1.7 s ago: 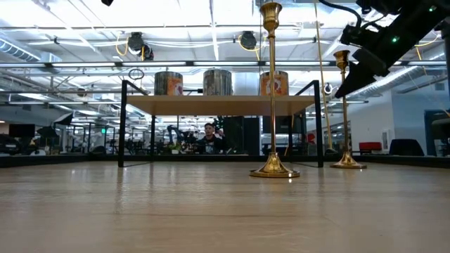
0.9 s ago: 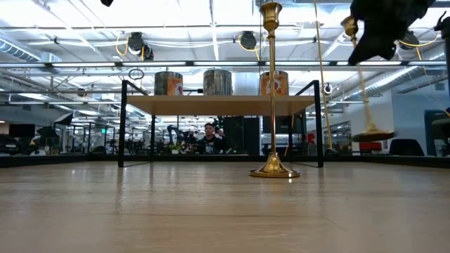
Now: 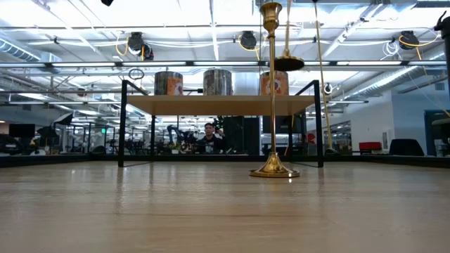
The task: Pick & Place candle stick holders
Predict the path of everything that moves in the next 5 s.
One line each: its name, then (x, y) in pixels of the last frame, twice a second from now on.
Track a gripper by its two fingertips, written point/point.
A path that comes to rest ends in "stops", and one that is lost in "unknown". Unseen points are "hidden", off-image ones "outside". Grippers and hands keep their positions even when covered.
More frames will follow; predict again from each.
gold candlestick holder: (288, 18) (283, 34) (279, 46) stops
gold candlestick holder: (274, 90) (274, 90) (274, 90) (274, 90) (274, 90) (274, 90) (274, 90) (267, 79) (251, 53) (217, 24) (215, 30)
robot's left gripper: outside outside outside outside (147, 7)/(145, 2) (160, 25)/(159, 20) (161, 16)/(160, 10) (161, 16)/(159, 11) (161, 16)/(159, 11) (160, 15)/(159, 10) (156, 8)/(154, 2)
robot's right gripper: outside (273, 33)/(273, 34) (273, 35)/(274, 36) (278, 30)/(281, 34) (314, 34)/(315, 41) (324, 43)/(315, 56) (281, 56)/(277, 65) (268, 66)/(265, 72) (251, 37)/(251, 37) outside (220, 19)/(221, 20)

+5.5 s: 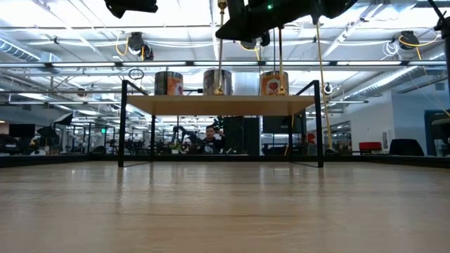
robot's left gripper: (156, 8)/(154, 3) (156, 8)/(154, 3) (156, 8)/(154, 2) outside (39, 6)/outside outside outside outside outside outside outside
robot's right gripper: (223, 36)/(225, 37) (222, 38)/(226, 40) (223, 44)/(229, 46) (226, 51)/(233, 52) (232, 50)/(238, 51) (232, 48)/(237, 49) stops

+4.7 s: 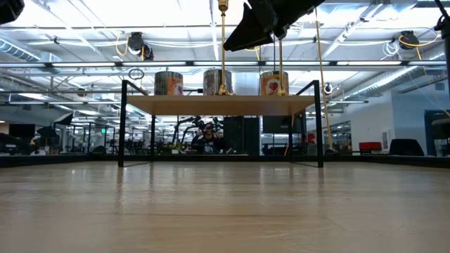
black candlestick holder: hidden hidden hidden hidden hidden (90, 41) (162, 15) (162, 31) (161, 46) (161, 62) (161, 63)
robot's left gripper: outside outside outside outside outside (87, 2)/(85, 1) (170, 1)/(170, 0) (174, 51)/(175, 51) (171, 65)/(172, 64) (170, 65)/(171, 65) (164, 70)/(169, 68)
robot's right gripper: (231, 46)/(237, 47) (231, 46)/(237, 47) (230, 45)/(236, 46) (229, 41)/(234, 42) (228, 41)/(234, 42) (229, 41)/(234, 42) (237, 39)/(241, 40) (243, 51)/(247, 53) (246, 57)/(250, 59) stops

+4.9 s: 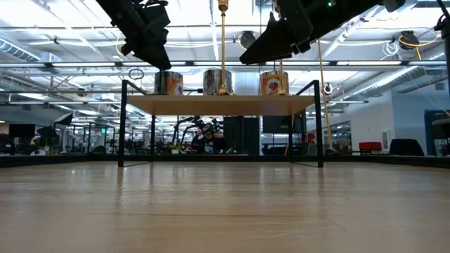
robot's left gripper: (166, 69)/(170, 67) (152, 67)/(158, 64) (116, 43)/(120, 37) (115, 33)/(107, 25) (113, 36)/(101, 29) (110, 55)/(95, 49) (110, 57)/(94, 51) (109, 67)/(94, 62) (105, 71)/(87, 65) (112, 93)/(101, 88) (112, 93)/(101, 88)
robot's right gripper: (246, 57)/(249, 58) (254, 40)/(256, 42) (279, 17)/(280, 21) (310, 25)/(310, 29) (352, 28)/(342, 34) (360, 52)/(349, 57) (366, 59)/(353, 65) (357, 71)/(347, 75) stops

